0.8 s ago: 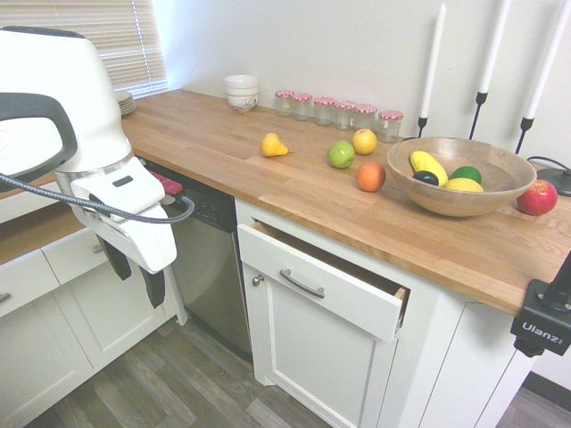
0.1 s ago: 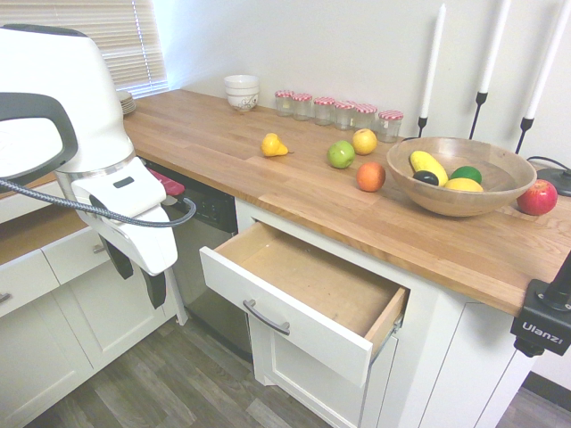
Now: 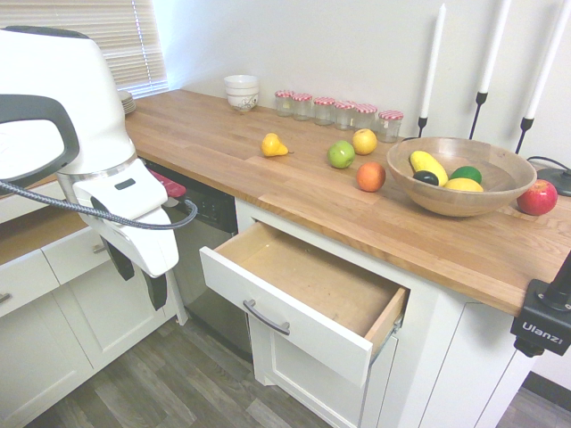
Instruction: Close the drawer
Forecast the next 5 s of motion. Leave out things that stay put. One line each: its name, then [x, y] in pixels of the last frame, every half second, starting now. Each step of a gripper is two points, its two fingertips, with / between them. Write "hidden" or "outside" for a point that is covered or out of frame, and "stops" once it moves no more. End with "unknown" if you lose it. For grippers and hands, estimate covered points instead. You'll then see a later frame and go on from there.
gripper: [163, 305]/[134, 280] [178, 341]/[151, 314] [214, 362]/[186, 336] [236, 367]/[209, 342] [246, 372]/[219, 348] [252, 367]/[225, 345] [256, 360]/[229, 340] [254, 359]/[232, 342] [249, 354]/[238, 346] [247, 348]/[245, 347] [258, 340]/[258, 340]

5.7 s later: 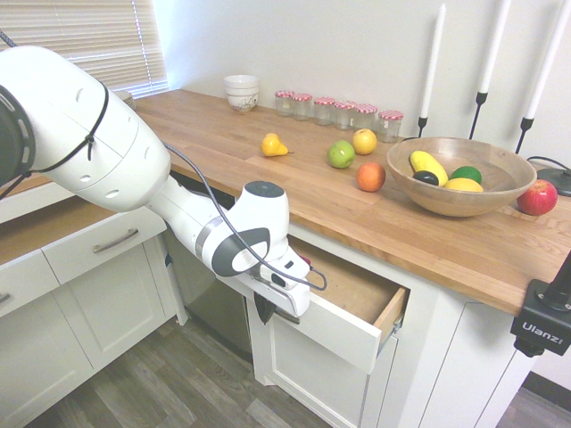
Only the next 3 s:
white drawer with metal handle: [309, 291] [314, 284] [320, 278] stops
gripper: [266, 320]/[266, 320] [279, 308]/[279, 308] [291, 301]/[291, 301] [293, 297]/[293, 297] [293, 297]/[293, 297] [288, 291]/[279, 286] [271, 315]/[251, 303]

